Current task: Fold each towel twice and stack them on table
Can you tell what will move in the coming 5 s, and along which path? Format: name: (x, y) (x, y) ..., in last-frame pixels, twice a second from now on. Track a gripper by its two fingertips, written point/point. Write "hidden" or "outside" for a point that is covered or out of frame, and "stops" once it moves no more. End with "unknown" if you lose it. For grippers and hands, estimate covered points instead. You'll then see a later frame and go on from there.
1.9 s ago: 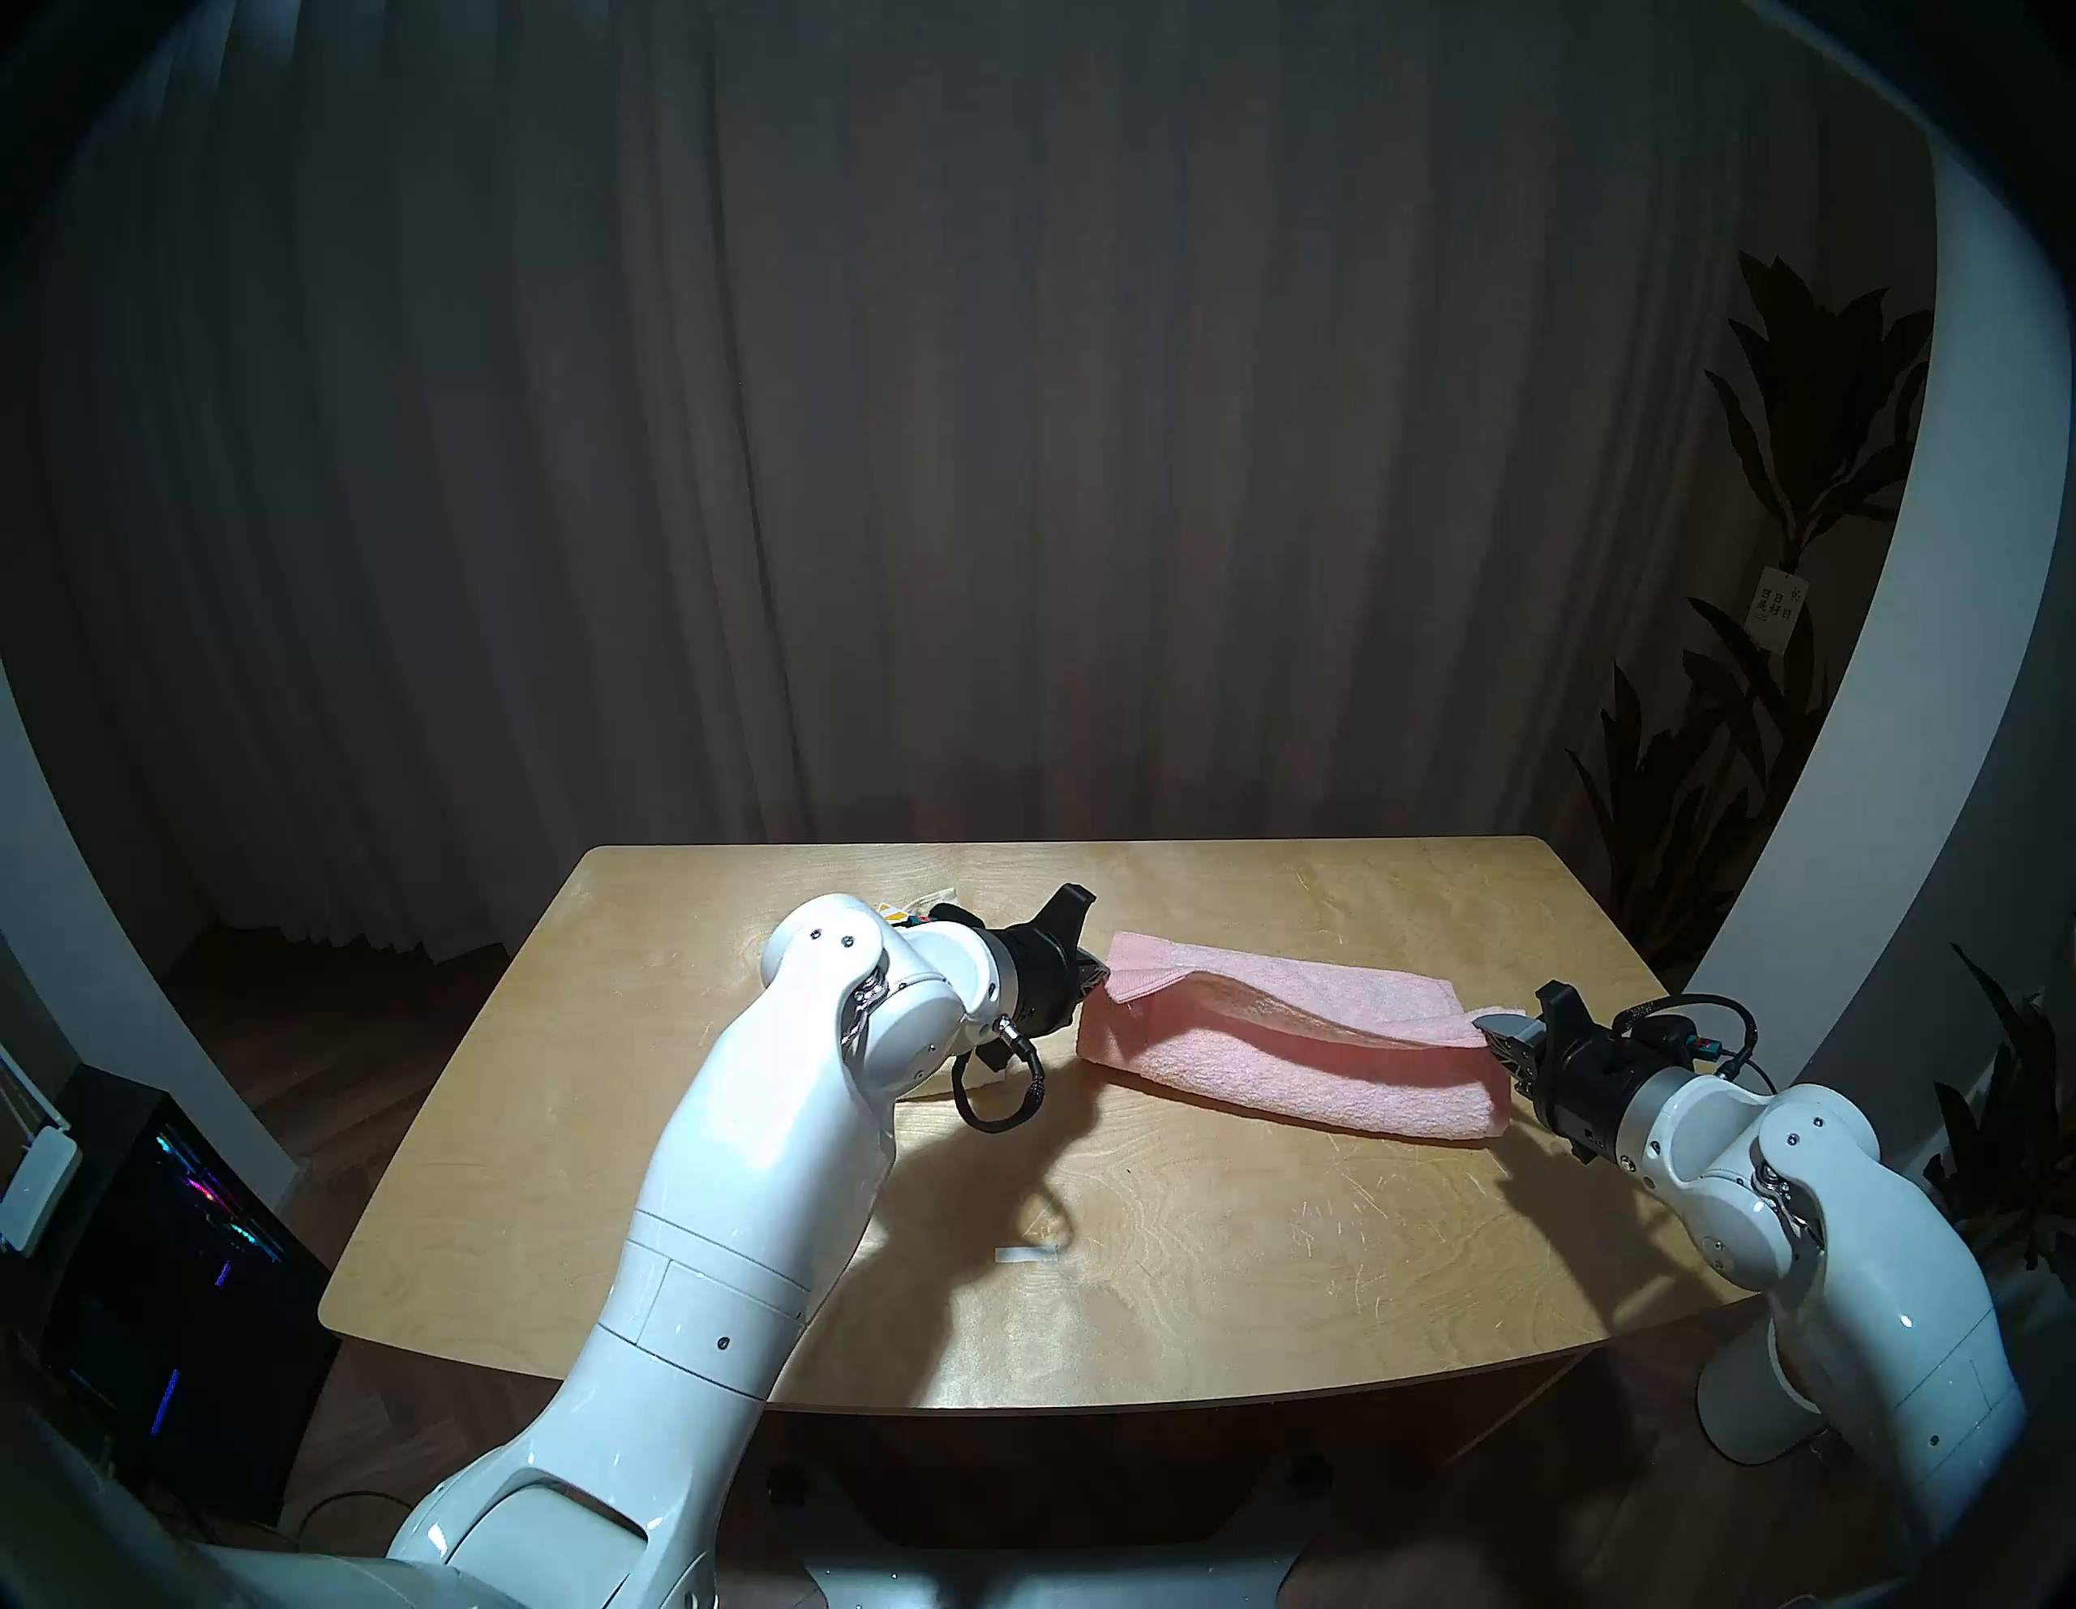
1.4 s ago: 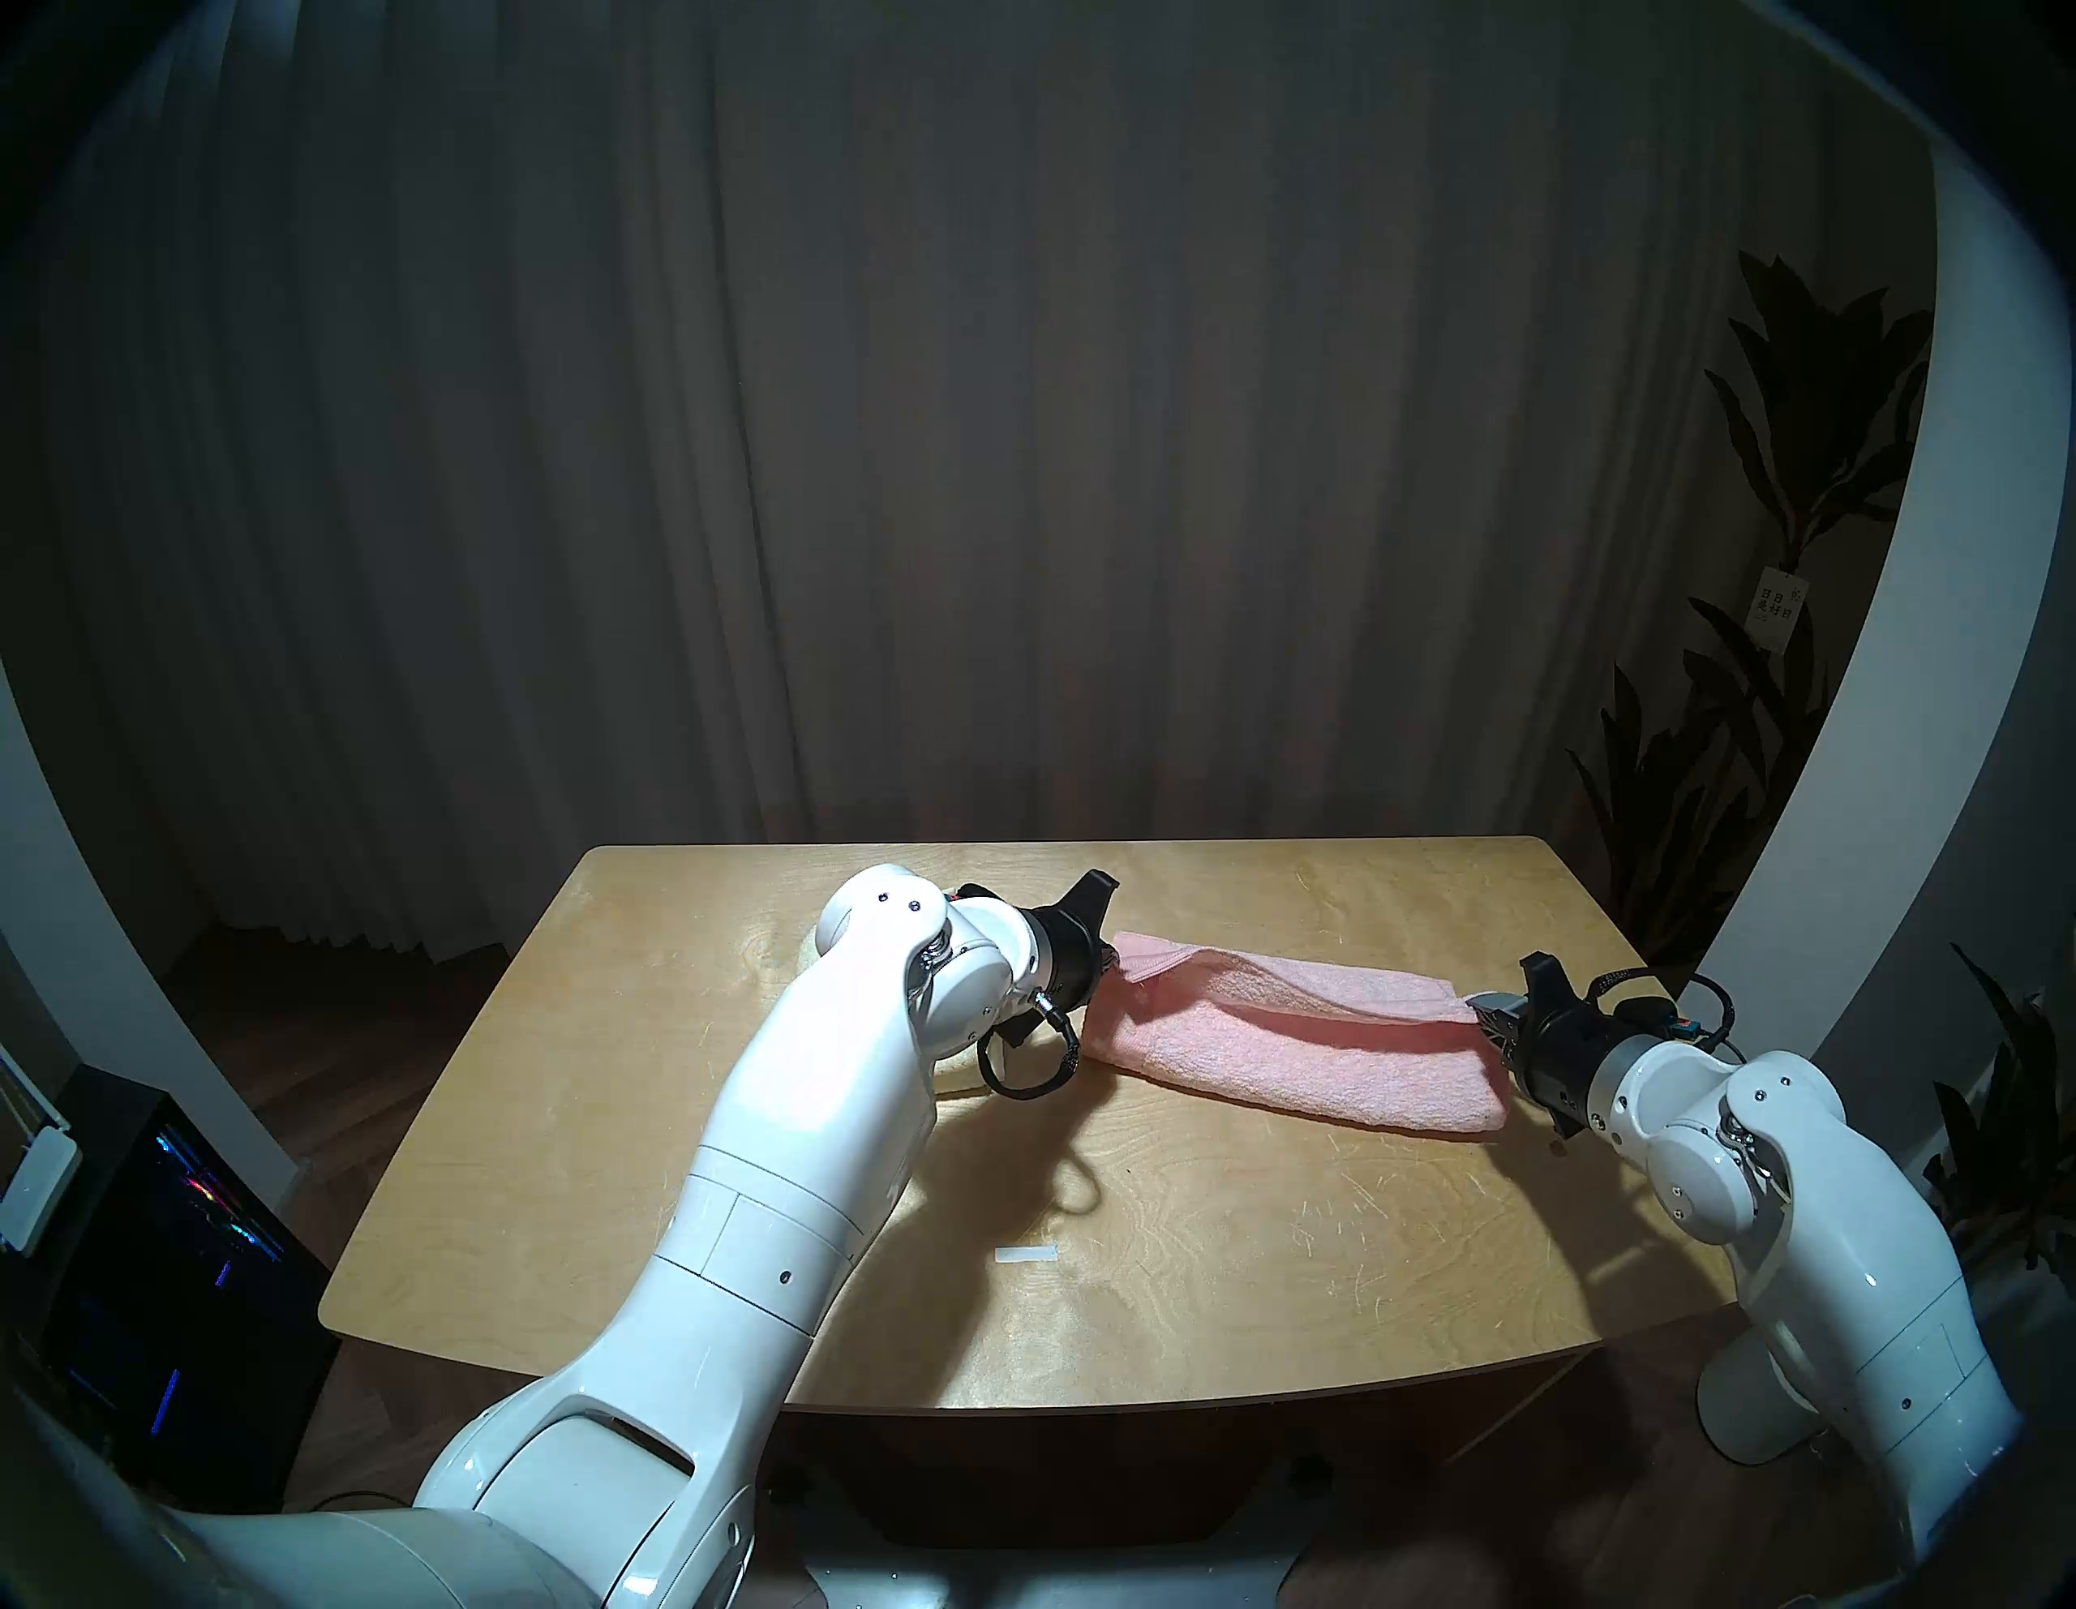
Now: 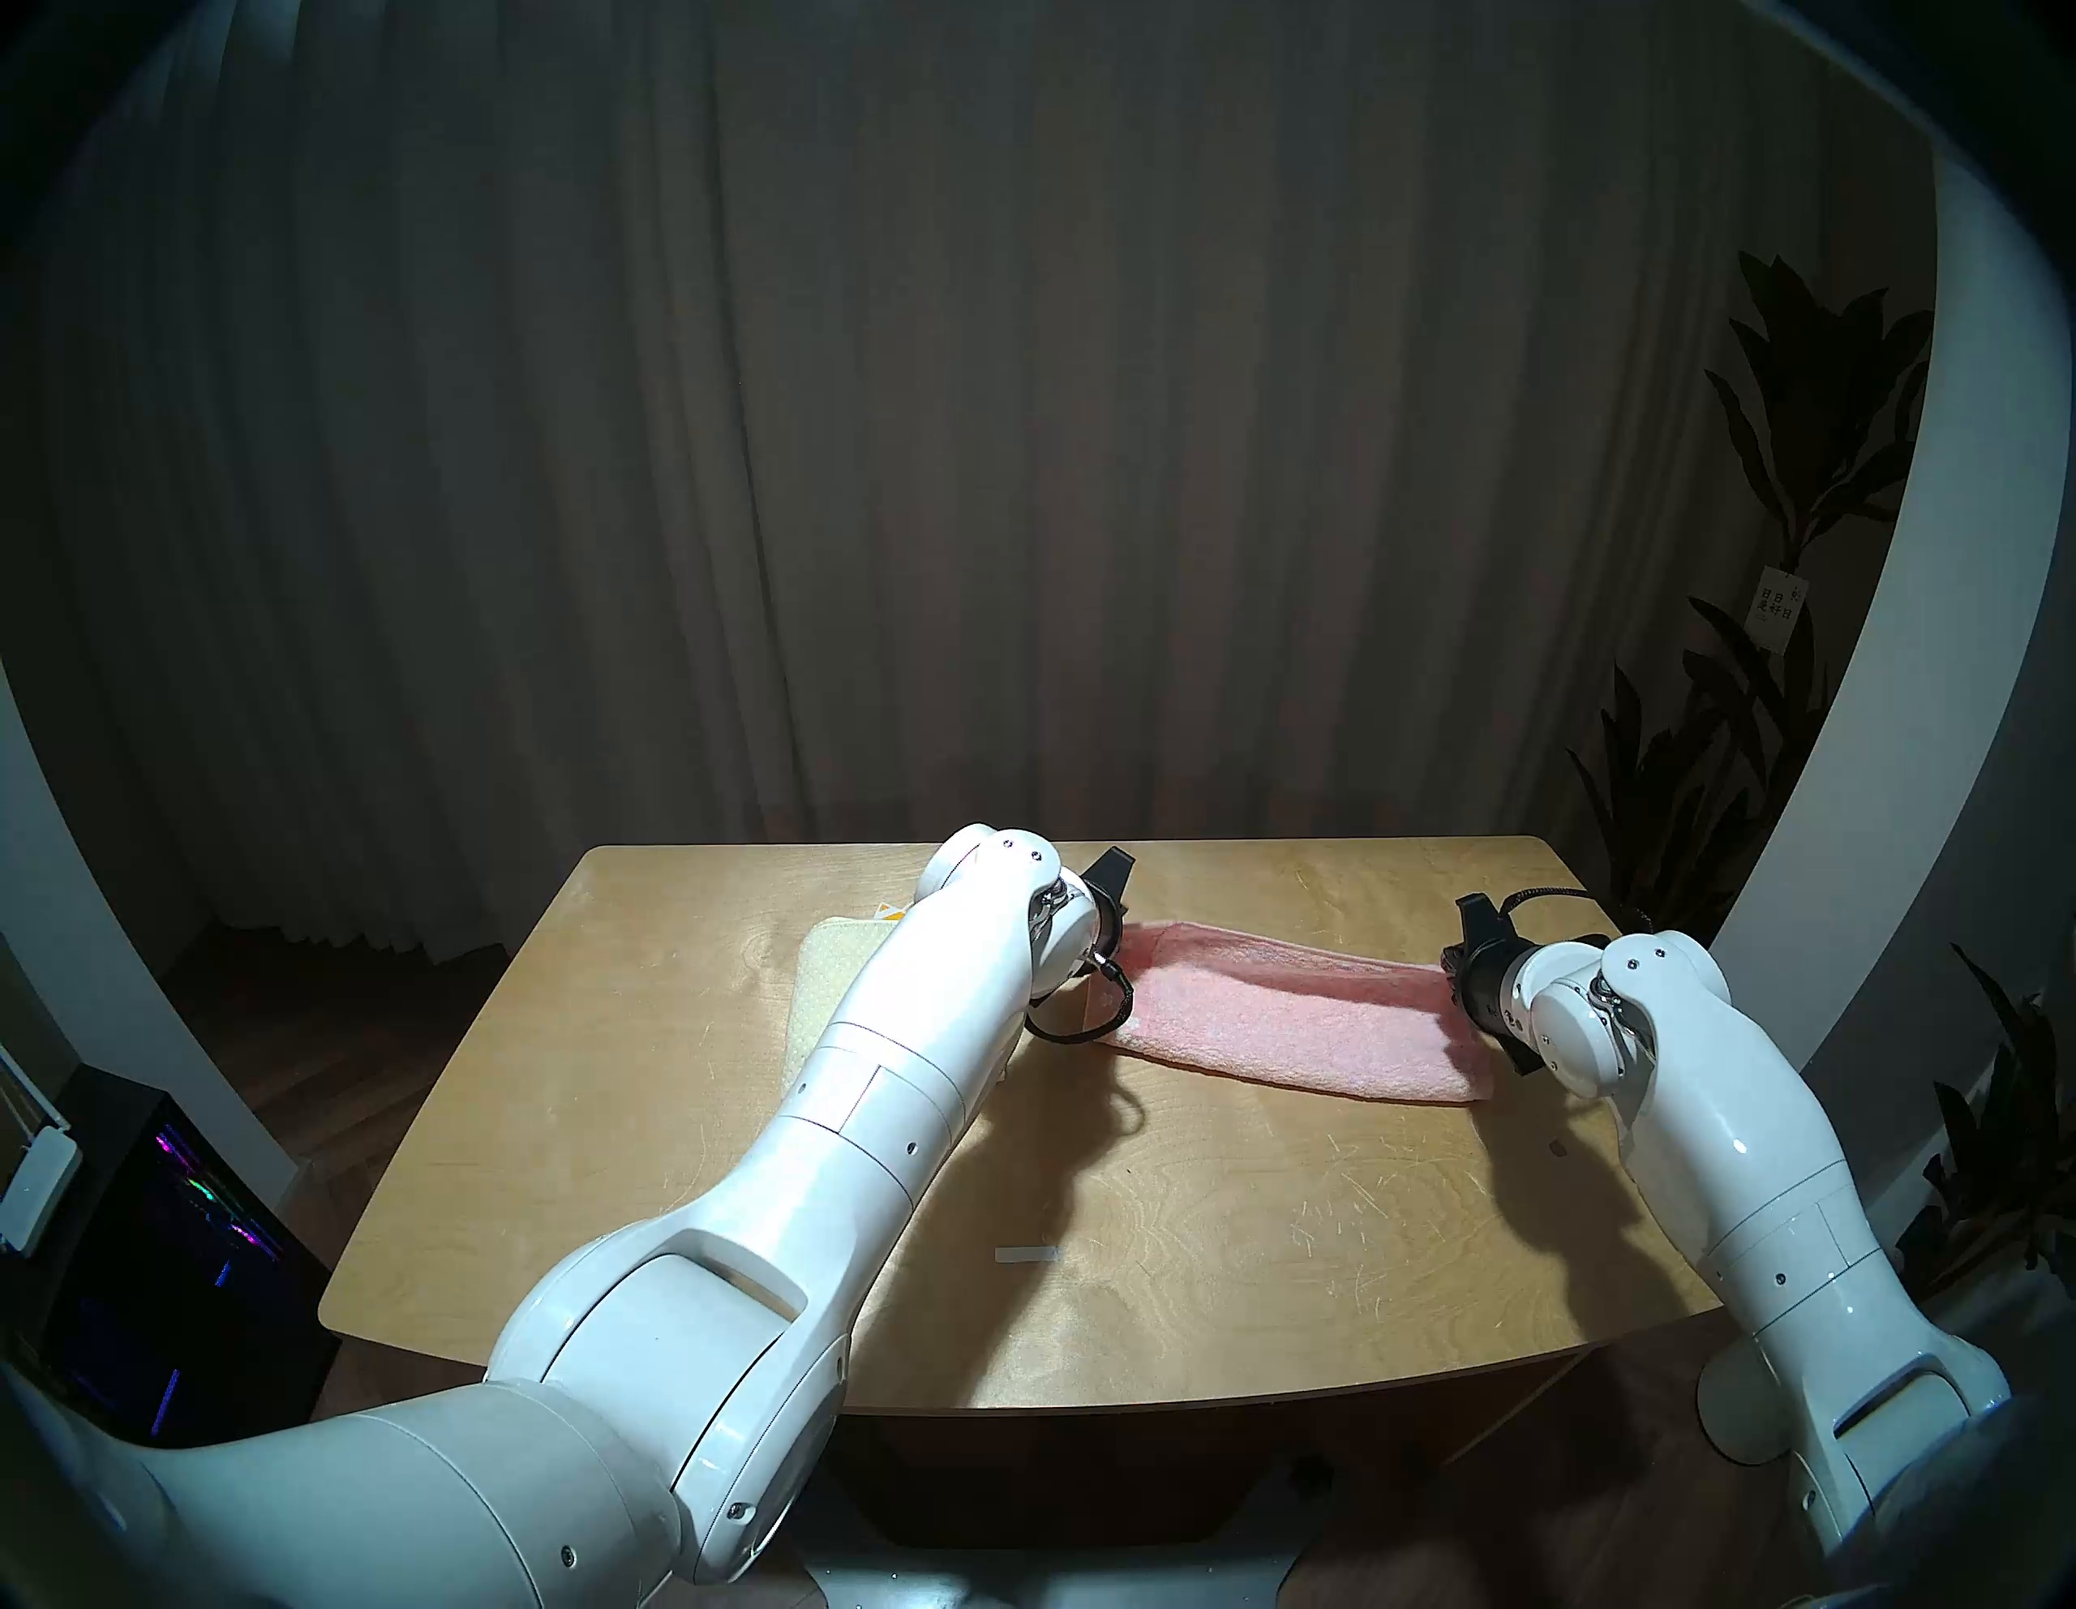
robot's left gripper: (1099, 948)/(1118, 920) (1085, 937)/(1130, 870) (1083, 871)/(1122, 800) (977, 874)/(1009, 801) (899, 864)/(927, 791) (842, 881)/(865, 807) (830, 887)/(849, 813) (789, 863)/(805, 792) (760, 887)/(777, 818) (773, 894)/(794, 827) (780, 893)/(799, 825)
robot's right gripper: (1448, 979)/(1441, 956) (1439, 969)/(1414, 891) (1442, 927)/(1415, 848) (1467, 939)/(1441, 859) (1457, 1009)/(1433, 926) (1485, 1058)/(1466, 972) (1517, 1113)/(1508, 1024) (1534, 1112)/(1529, 1028) (1480, 1136)/(1470, 1049) (1474, 1126)/(1456, 1040) (1448, 1101)/(1420, 1018)

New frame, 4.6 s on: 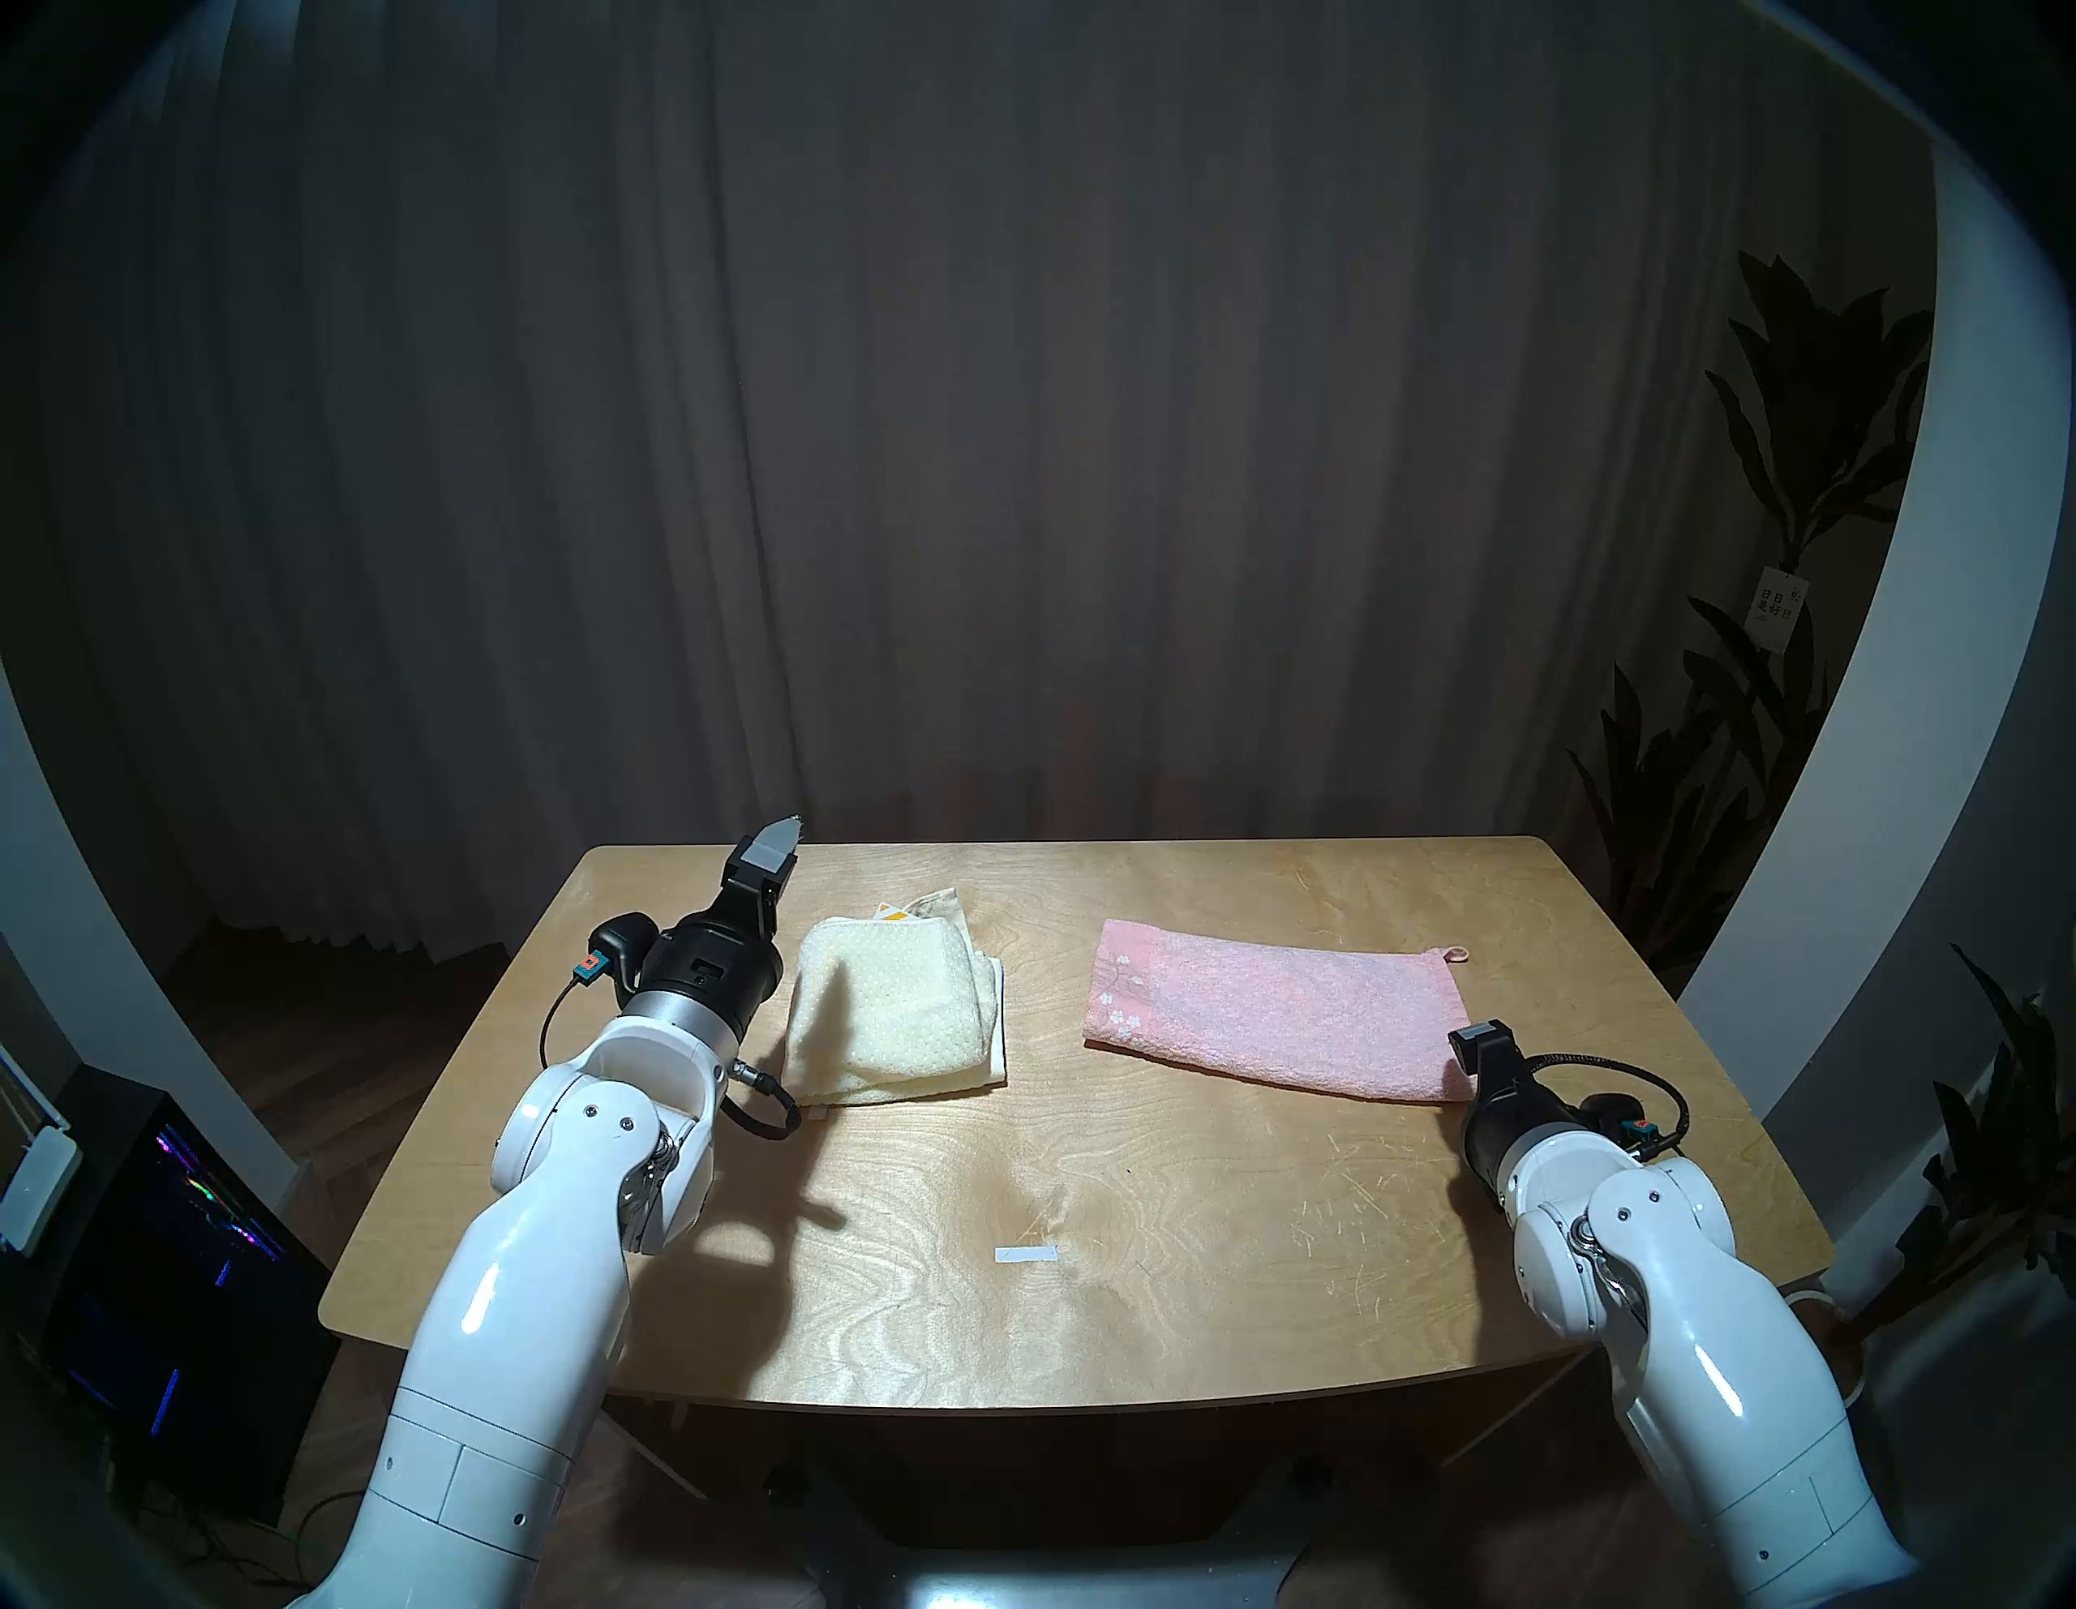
pink towel: (1285, 1012) (1279, 1008) (1273, 1003) (1261, 992) (1238, 976) (1189, 976) (1133, 979) stops
robot's left gripper: (777, 896)/(798, 828) (780, 893)/(800, 825) (777, 895)/(796, 826) (787, 896)/(806, 827) (756, 903)/(771, 831) (696, 924)/(701, 849) (660, 945)/(660, 868) (653, 968)/(652, 891) (658, 980)/(661, 903) (754, 976)/(762, 901) (867, 985)/(876, 910)
robot's right gripper: (1470, 1120)/(1450, 1035) (1445, 1097)/(1415, 1015) (1423, 1052)/(1421, 1048) (1416, 999)/(1414, 997) (1356, 912)/(1352, 911) (1230, 891)/(1227, 892) (1135, 941)/(1132, 943) (1121, 993)/(1115, 1001) (1130, 981)/(1070, 1048) (1237, 963)/(1169, 997) (1307, 1006)/(1242, 1002)

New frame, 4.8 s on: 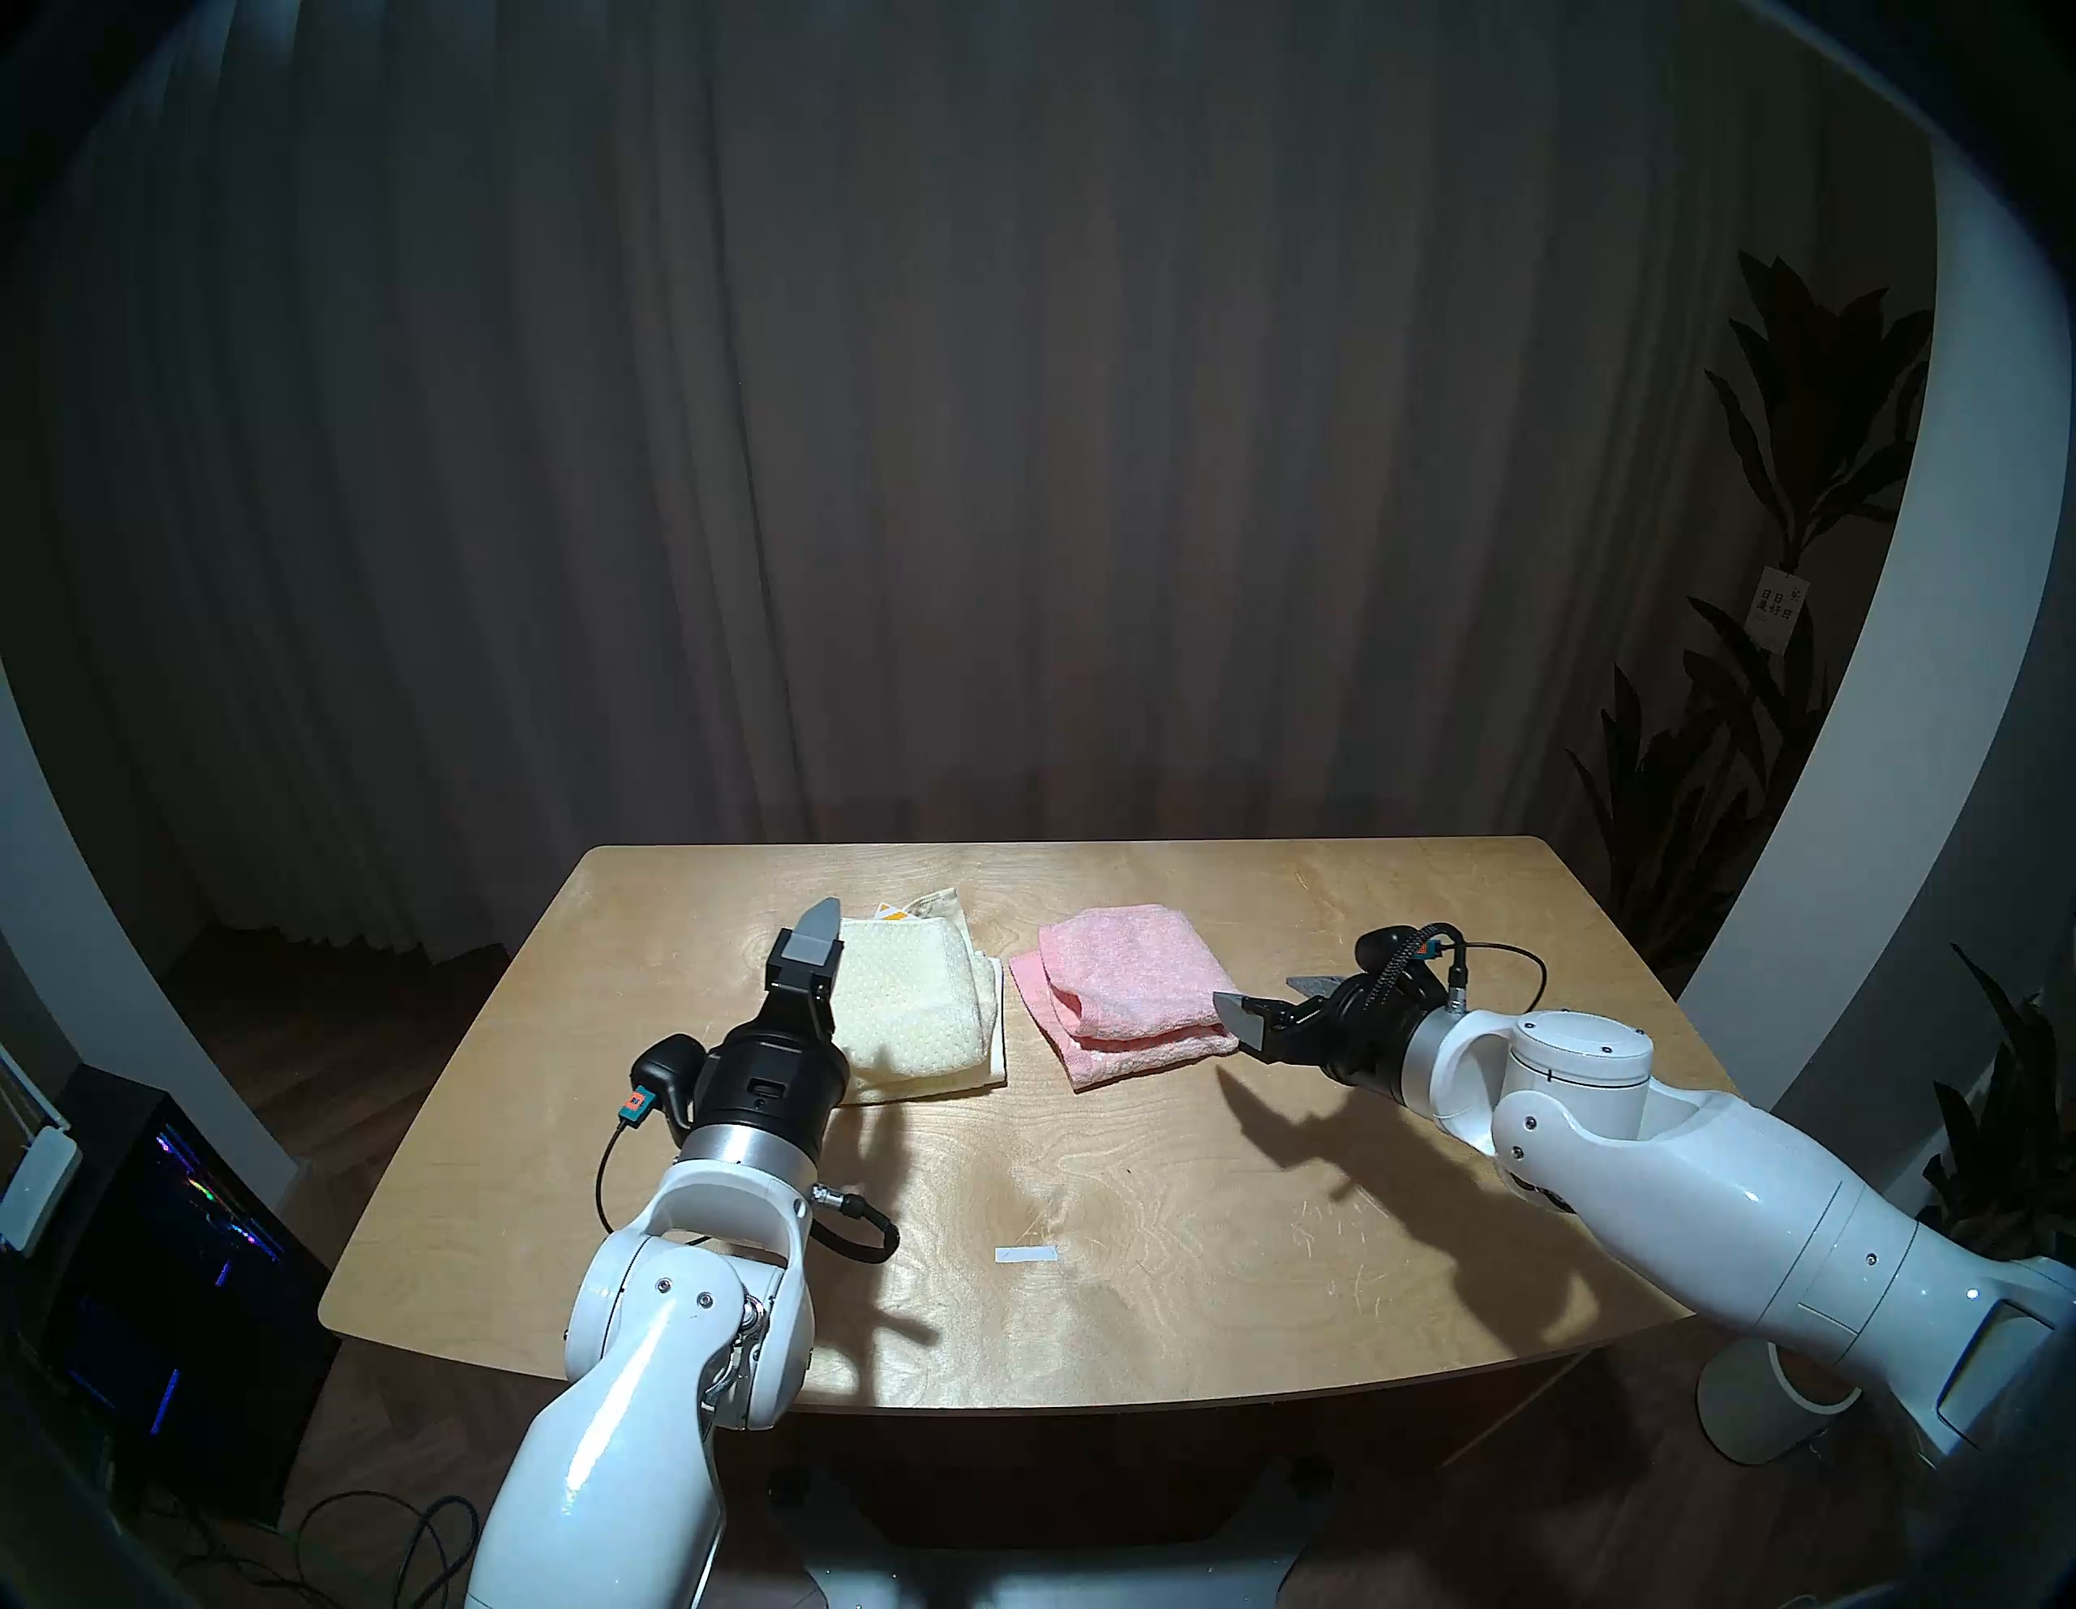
robot's left gripper: (830, 982)/(840, 908) (921, 989)/(931, 913) (984, 1047)/(1014, 973) (1044, 1105)/(1087, 1035) (1054, 1097)/(1093, 1025) (1060, 1083)/(1099, 1016) (1077, 1074)/(1117, 1013) (1093, 1061)/(1131, 1004) (1099, 1049)/(1133, 996) (1082, 1028)/(1109, 972) (1085, 1017)/(1112, 963)
robot's right gripper: (1283, 982)/(1215, 995) (1330, 1021)/(1275, 989) (1346, 1039)/(1315, 969) (1339, 1033)/(1303, 957) (1295, 1032)/(1256, 962) (1265, 1027)/(1227, 957) (1258, 1023)/(1219, 954) (1247, 1016)/(1206, 949) (1241, 1013)/(1199, 946) (1237, 1012)/(1200, 953) (1227, 1005)/(1207, 972)

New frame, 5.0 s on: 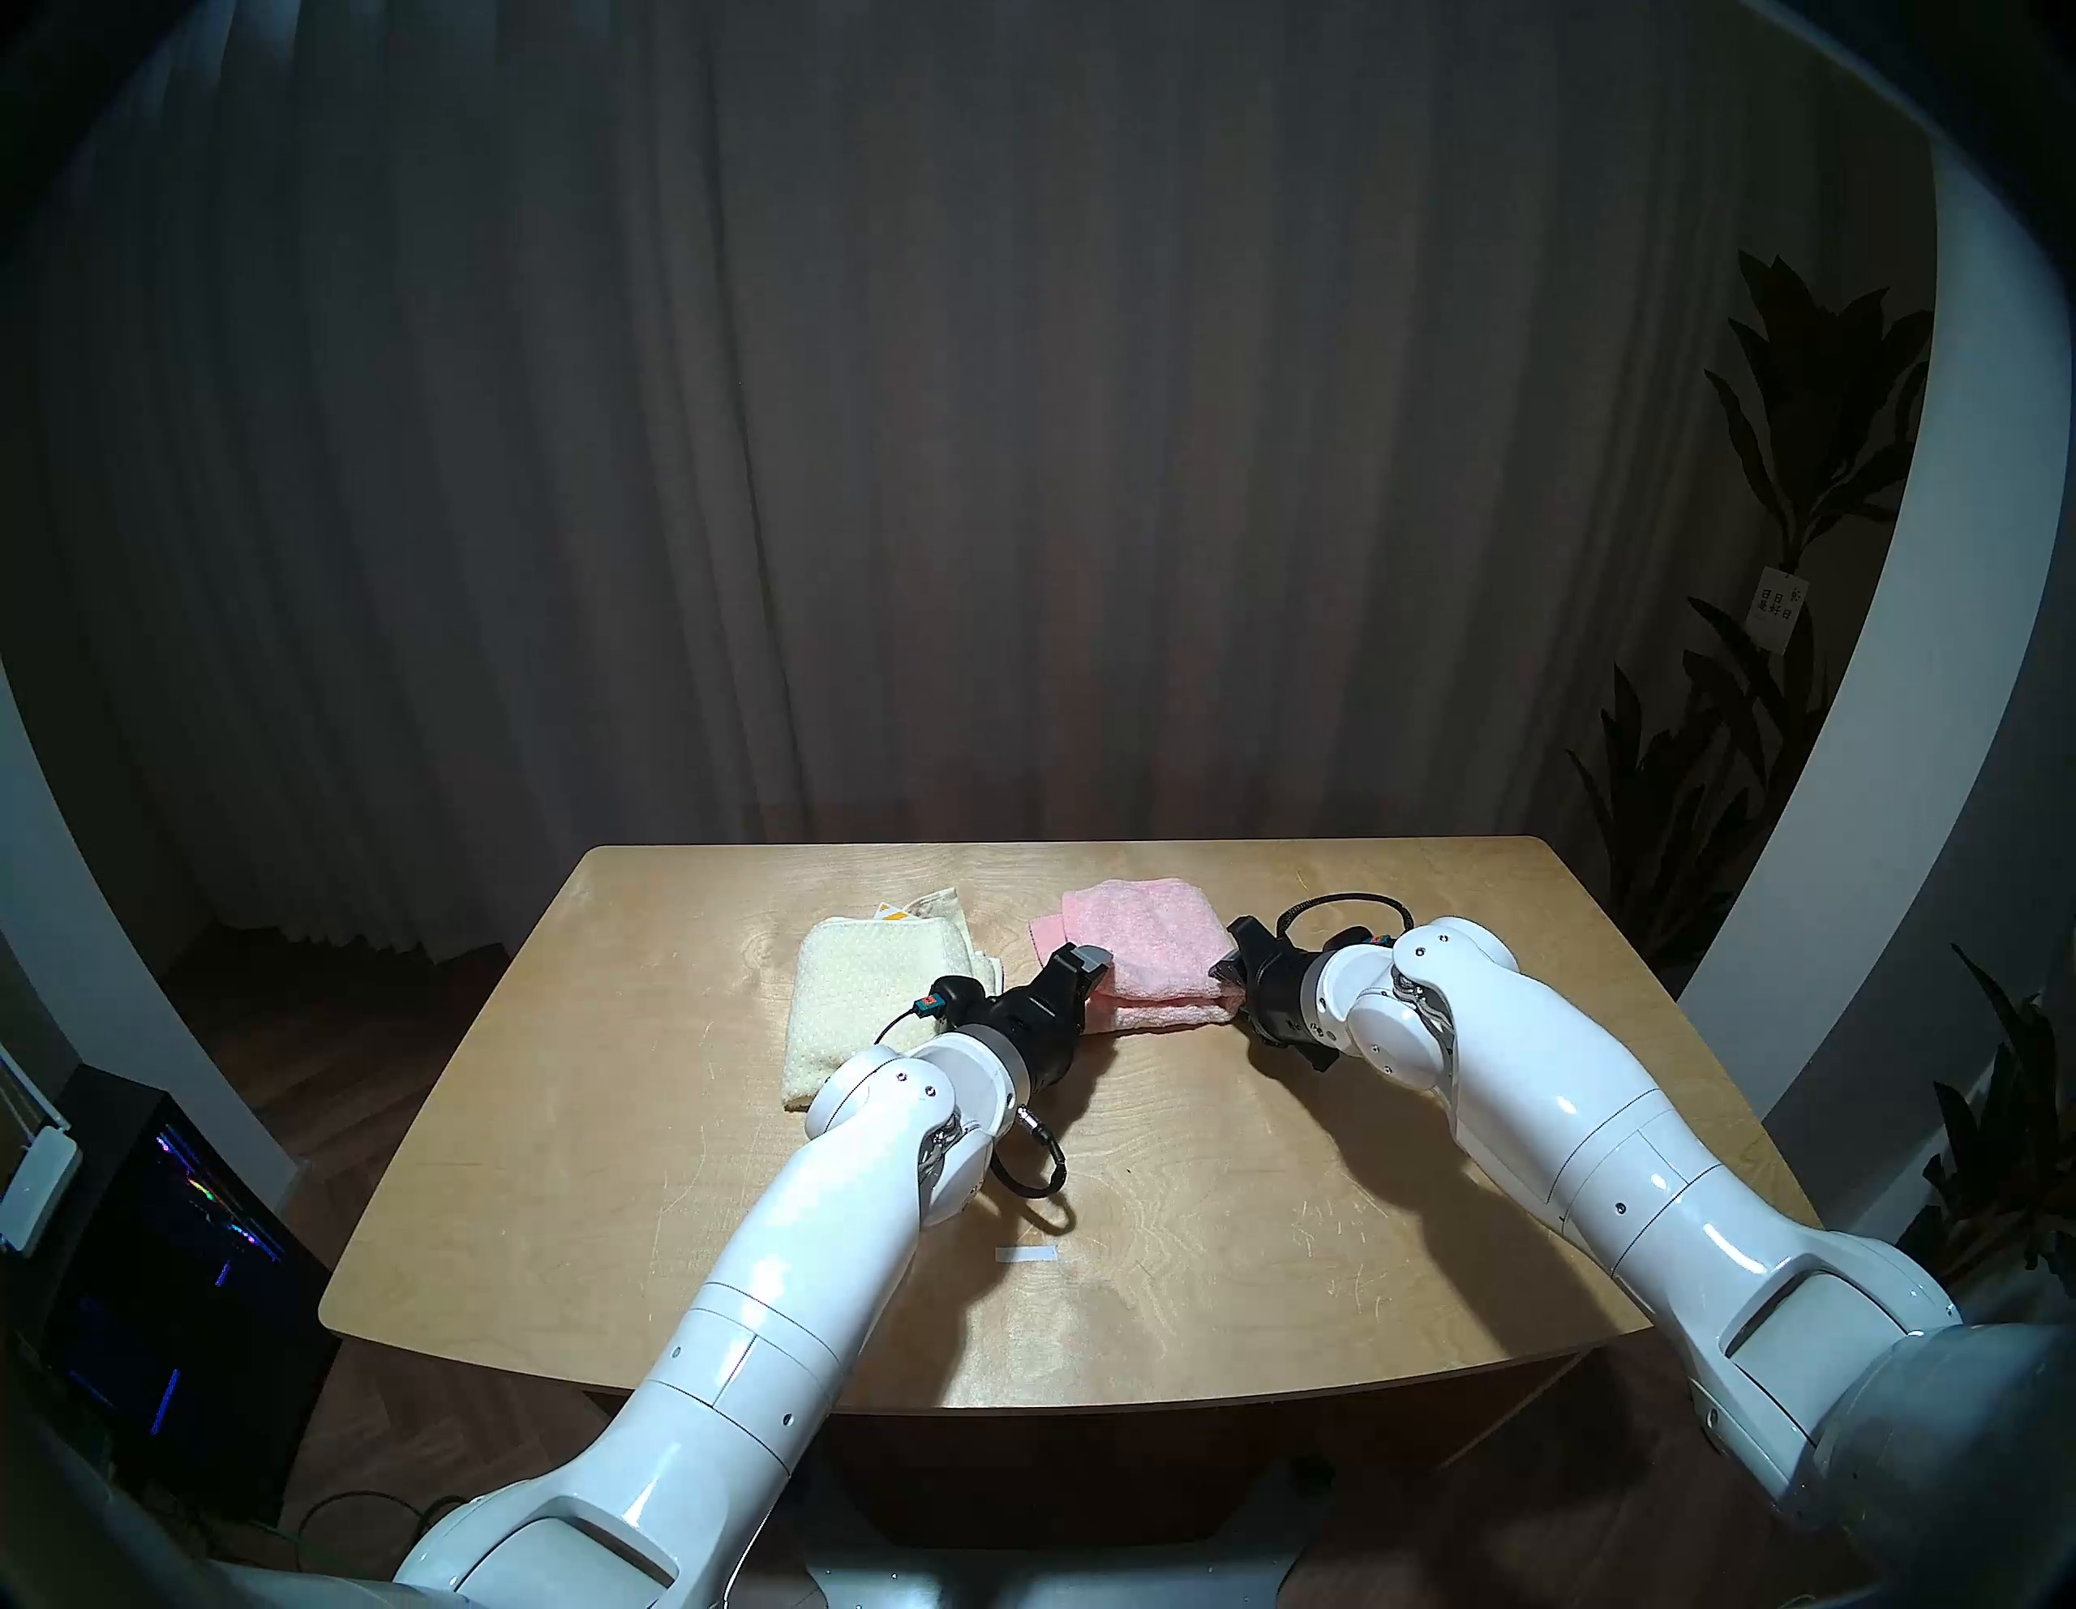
pink towel: (1138, 954) (1135, 947) (1135, 944) (1135, 944) (1138, 948) (1144, 950) (1165, 949) (1167, 956) (1171, 961) stops
robot's left gripper: (1085, 1017)/(1112, 963) (1094, 1009)/(1118, 967) (1109, 992)/(1111, 988) (1110, 992)/(1111, 990) (1096, 994)/(1097, 992) (1081, 988)/(1082, 986) (1049, 935)/(1050, 933) (1046, 1012)/(1076, 956) (1061, 1021)/(1093, 956) (1075, 1050)/(1109, 982) (1103, 1046)/(1126, 976)
robot's right gripper: (1227, 1005)/(1207, 972) (1221, 999)/(1204, 969) (1216, 993)/(1204, 972) (1212, 987)/(1205, 975) (1217, 956)/(1215, 952) (1215, 937)/(1214, 932) (1247, 909)/(1246, 905) (1248, 962)/(1247, 959) (1240, 963)/(1239, 960) (1254, 979)/(1253, 975) (1267, 975)/(1267, 971)

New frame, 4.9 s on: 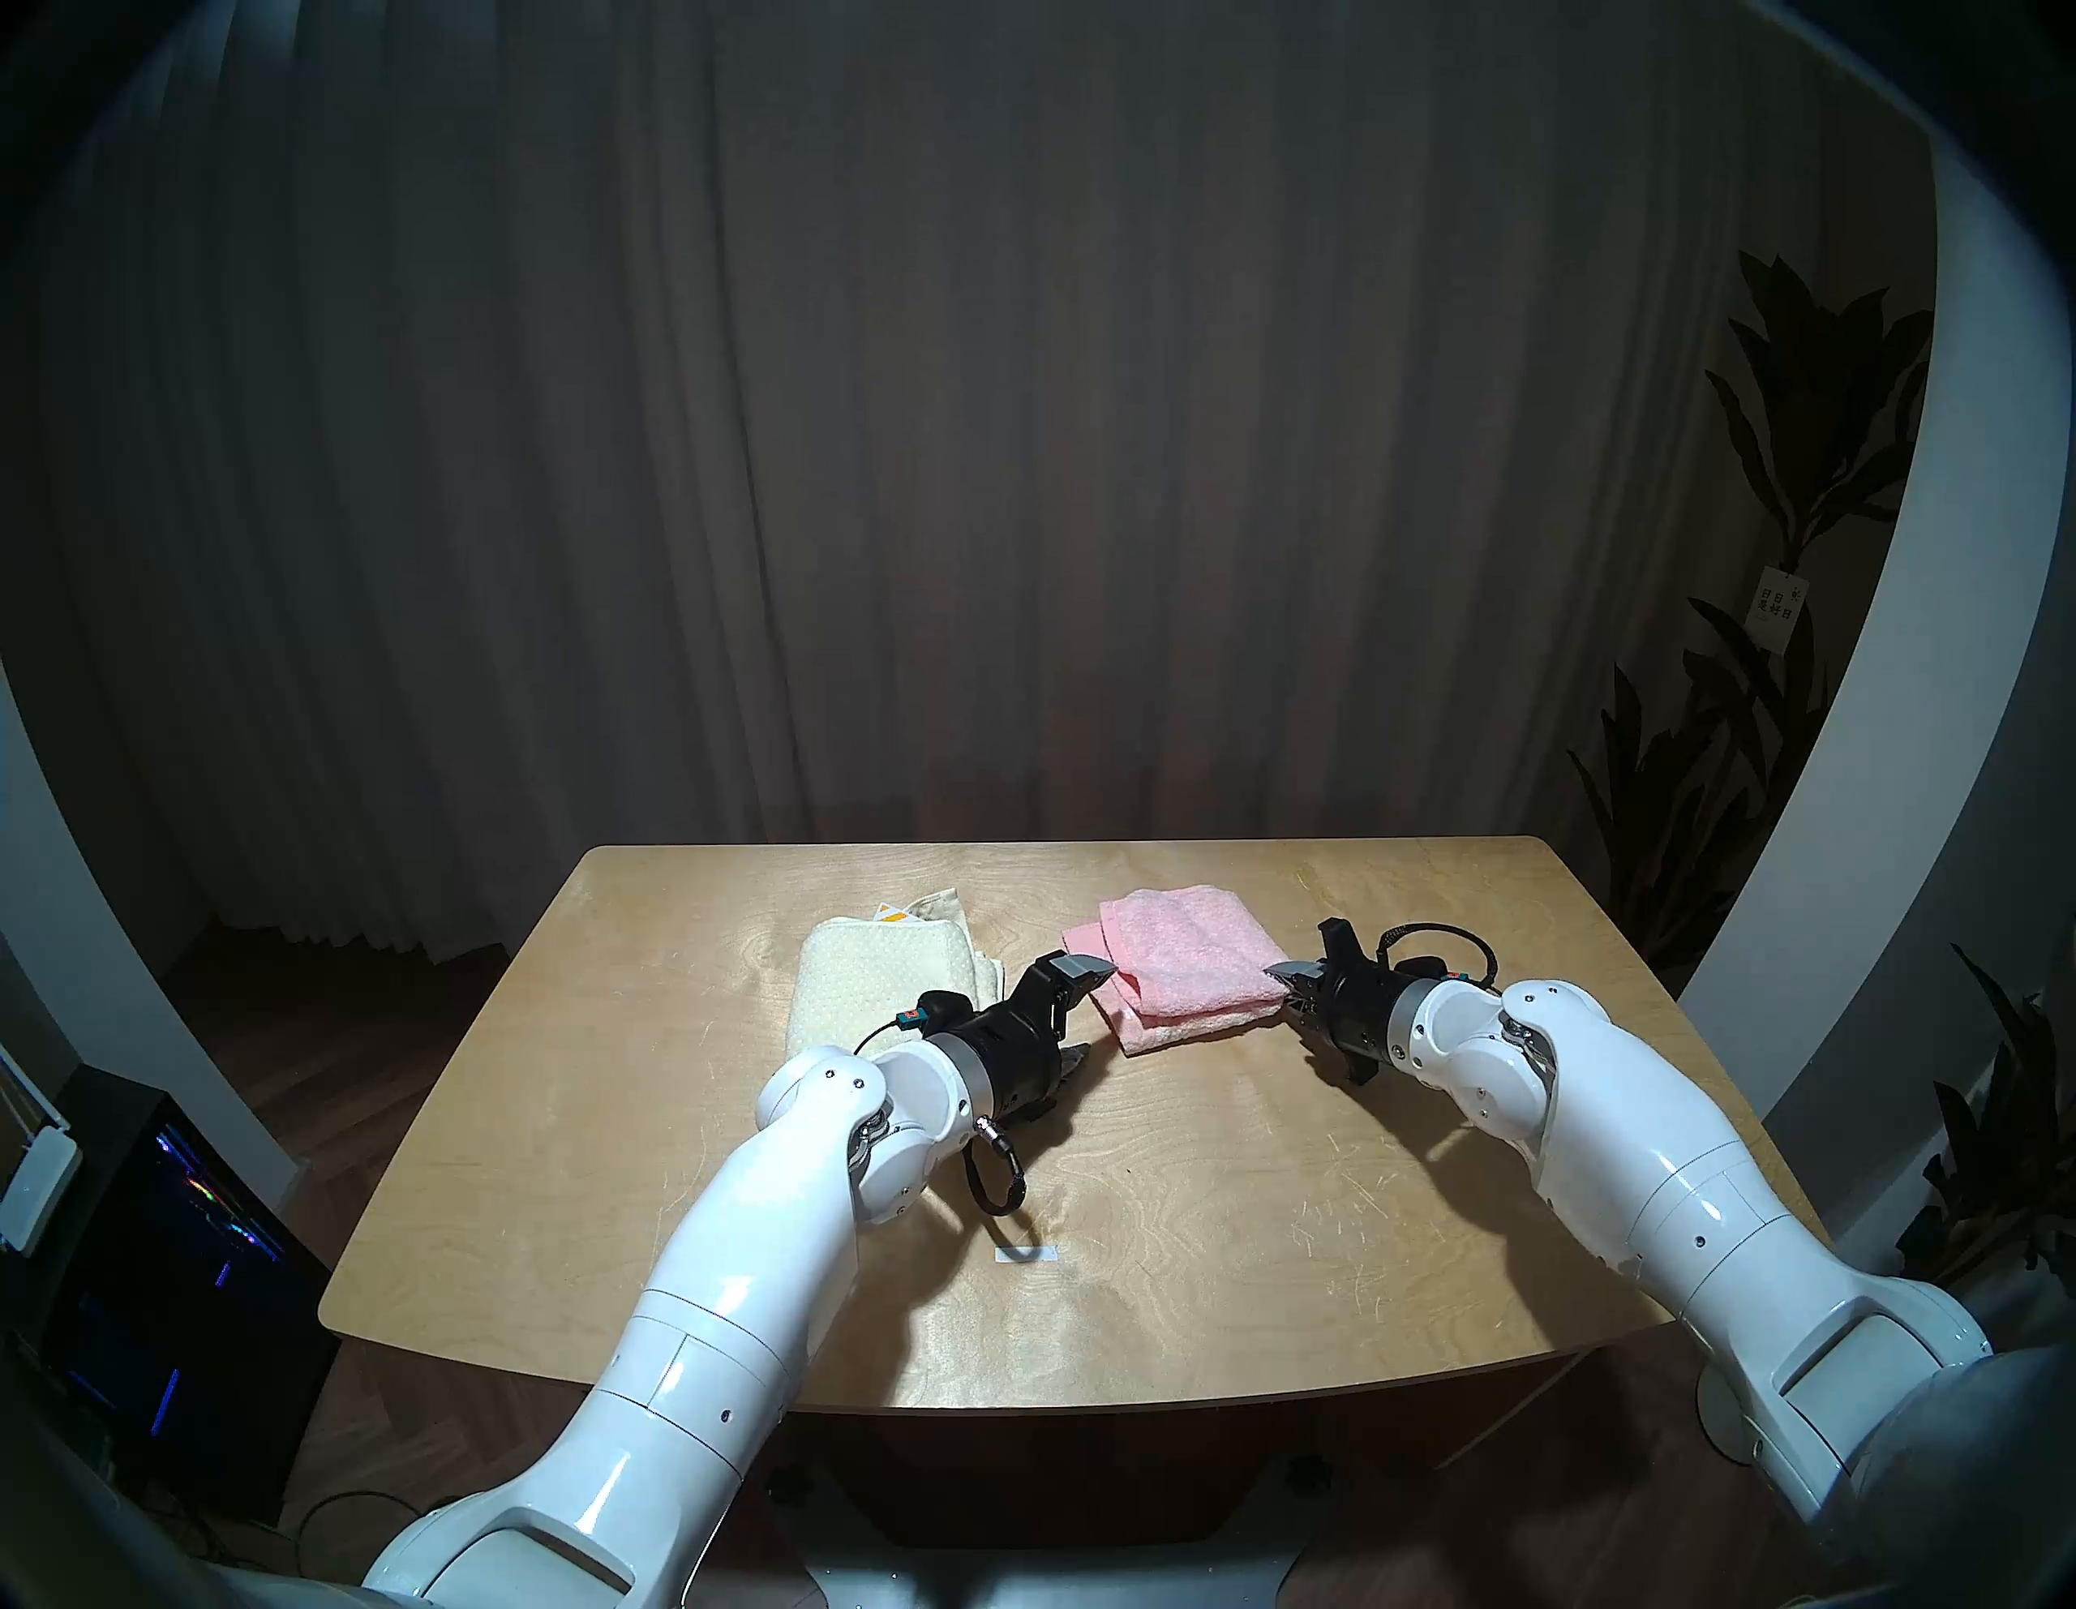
robot's left gripper: (1093, 1045)/(1118, 975) (1155, 1049)/(1178, 978) (1121, 1002)/(1138, 932) (1109, 1030)/(1130, 962) (1109, 1028)/(1131, 960) (1107, 1025)/(1128, 957) (1146, 1040)/(1169, 970) (1162, 1042)/(1191, 970) (1180, 1023)/(1189, 1001) (1181, 1010)/(1181, 1008) (1155, 999)/(1156, 997)

